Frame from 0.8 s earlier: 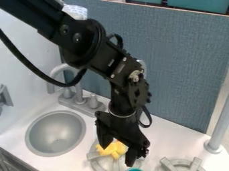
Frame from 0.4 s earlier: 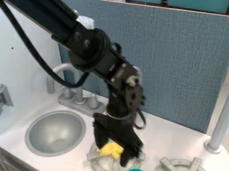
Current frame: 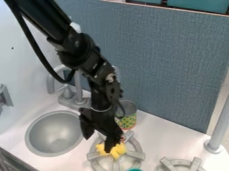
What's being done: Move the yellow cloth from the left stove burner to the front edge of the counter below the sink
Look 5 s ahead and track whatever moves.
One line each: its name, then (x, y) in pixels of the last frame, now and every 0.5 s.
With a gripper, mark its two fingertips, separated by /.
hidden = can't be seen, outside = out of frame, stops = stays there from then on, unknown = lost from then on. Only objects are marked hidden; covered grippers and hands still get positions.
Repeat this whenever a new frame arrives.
yellow plush toy: (112, 149) (112, 149) (112, 148) (108, 150) (89, 161) hidden (63, 167) (67, 166) (74, 164) stops
black robot gripper: (87, 139)/(107, 153) (98, 144)/(116, 157) (104, 146)/(119, 158) (104, 150)/(116, 159) (84, 163)/(97, 170) (54, 170)/(67, 170) (53, 170)/(66, 170) (55, 167)/(72, 168) (60, 161)/(83, 163) (91, 143)/(116, 151) (110, 132)/(135, 144)

